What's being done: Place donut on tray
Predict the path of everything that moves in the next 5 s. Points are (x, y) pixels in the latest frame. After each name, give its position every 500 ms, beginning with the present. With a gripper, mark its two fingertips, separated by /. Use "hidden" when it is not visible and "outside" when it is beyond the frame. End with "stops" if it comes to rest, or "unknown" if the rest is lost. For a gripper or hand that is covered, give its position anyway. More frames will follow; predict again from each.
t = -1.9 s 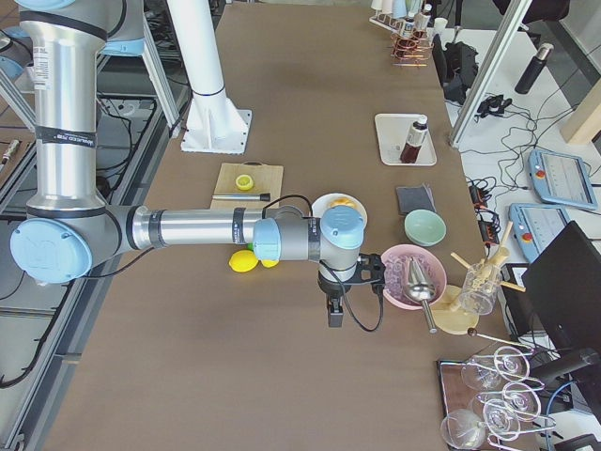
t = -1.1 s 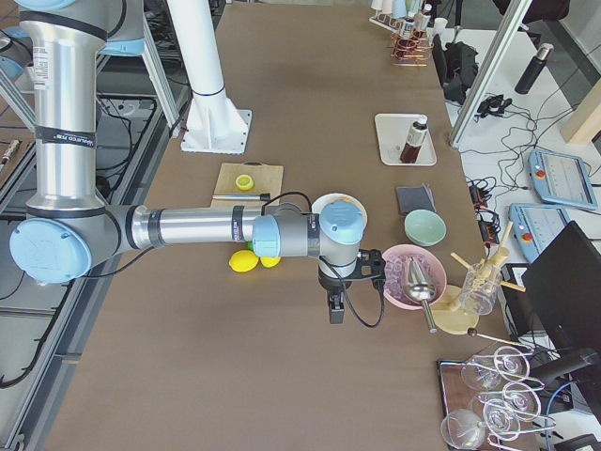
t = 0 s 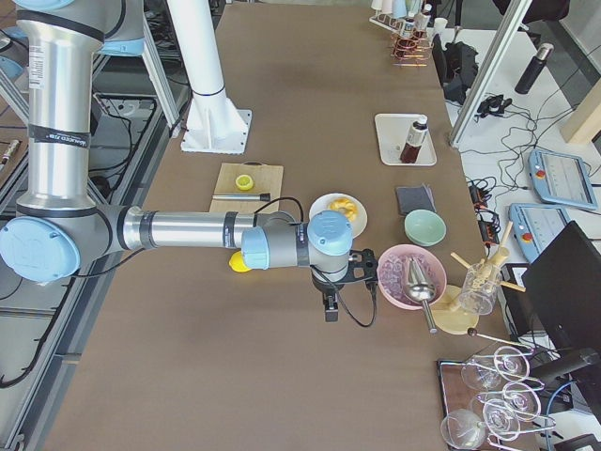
robot's left gripper: outside outside outside (375, 10)/(373, 17) (376, 26)/(373, 33) stops
robot's right gripper: (327, 281)/(330, 314) (338, 267)/(342, 300) (354, 246)/(361, 277) (364, 226)/(367, 253) (360, 222)/(361, 247) (352, 227)/(351, 250) (345, 227)/(343, 250) (338, 227)/(337, 241) (333, 235)/(333, 235) (334, 228)/(333, 233) (334, 227)/(333, 246)

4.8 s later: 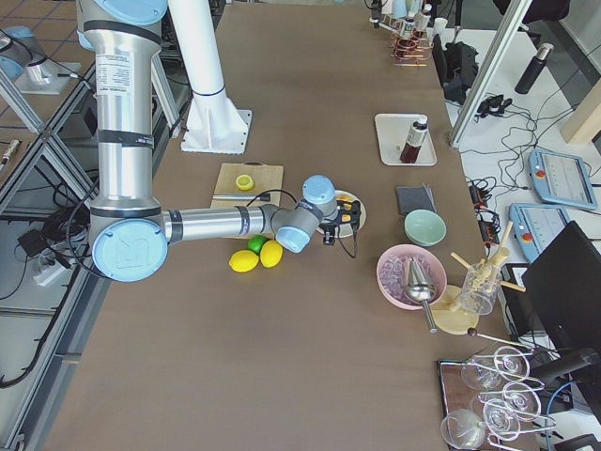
white round plate: (338, 214) (338, 211) (337, 209) (341, 192) (353, 150) (366, 107) (367, 91) (366, 80) stops
golden yellow donut: (342, 208) (342, 205) (342, 203) (346, 187) (358, 146) (369, 105) (371, 89) (371, 78) stops
robot's left gripper: (376, 25)/(374, 31) (376, 25)/(374, 31) (377, 25)/(374, 31) (377, 24)/(375, 31) (377, 27)/(377, 33) (372, 42)/(374, 46) (357, 63)/(361, 64) (350, 65)/(354, 65) (347, 69)/(350, 69) stops
robot's right gripper: (333, 228)/(333, 240) (336, 228)/(334, 247) (336, 233)/(335, 236) (338, 219)/(338, 221) (350, 176)/(350, 177) (358, 121)/(358, 122) (359, 96)/(359, 97) (355, 94)/(355, 95) (353, 88)/(352, 89) (353, 87)/(353, 89) (353, 92)/(352, 93)

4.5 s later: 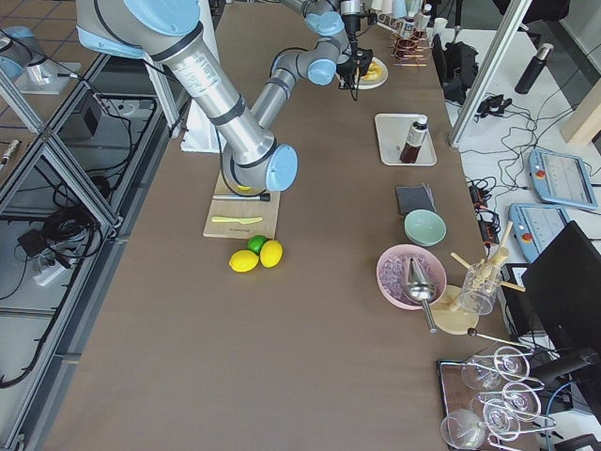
white round plate: (365, 73) (364, 77) (362, 80) (362, 79) (362, 76) (365, 75) (378, 78) (391, 80) (402, 93) (410, 113) (409, 122)
golden yellow donut: (369, 70) (368, 74) (366, 78) (366, 76) (366, 74) (368, 73) (381, 75) (394, 78) (404, 90) (411, 111) (410, 120)
robot's left gripper: (348, 70)/(349, 70) (347, 68)/(348, 68) (347, 68)/(348, 68) (347, 68)/(348, 68) (348, 68)/(348, 68) (350, 67)/(351, 67) (358, 61)/(358, 61) (373, 67)/(373, 67) (392, 79)/(392, 79) (394, 103)/(394, 103) (393, 112)/(393, 113)
robot's right gripper: (353, 88)/(353, 89) (353, 93)/(352, 94) (351, 92)/(351, 93) (351, 91)/(350, 92) (351, 88)/(349, 92) (351, 75)/(345, 92) (352, 82)/(344, 103) (354, 104)/(347, 125) (353, 111)/(347, 132) stops

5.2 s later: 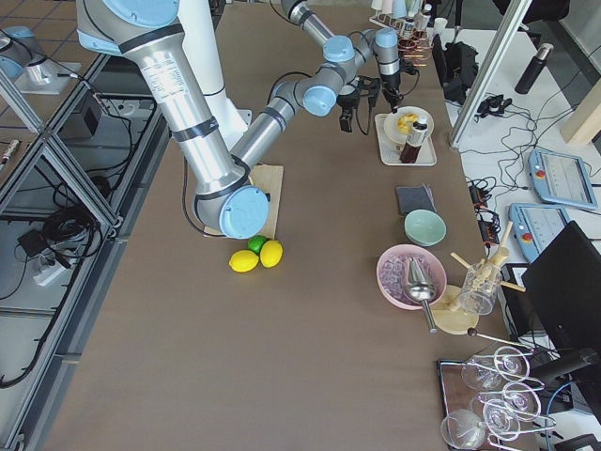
robot's left gripper: (392, 115)/(392, 115) (389, 111)/(396, 115) (384, 79)/(392, 84) (385, 31)/(389, 37) outside outside outside outside outside outside outside
robot's right gripper: (355, 109)/(349, 131) (355, 111)/(350, 132) (365, 131)/(361, 152) (375, 178)/(375, 201) (367, 238)/(372, 267) (350, 277)/(355, 312) (337, 292)/(343, 328) (336, 296)/(341, 332) (337, 308)/(343, 345) stops

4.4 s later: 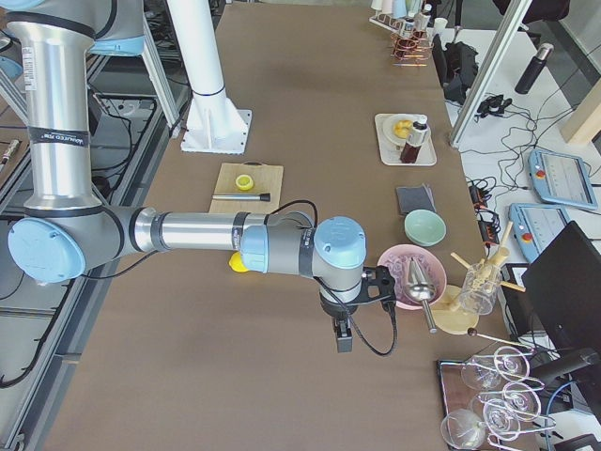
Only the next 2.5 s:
robot's right gripper: (337, 308)/(342, 344) (334, 307)/(339, 344) (331, 308)/(335, 345) (327, 308)/(331, 345) stops

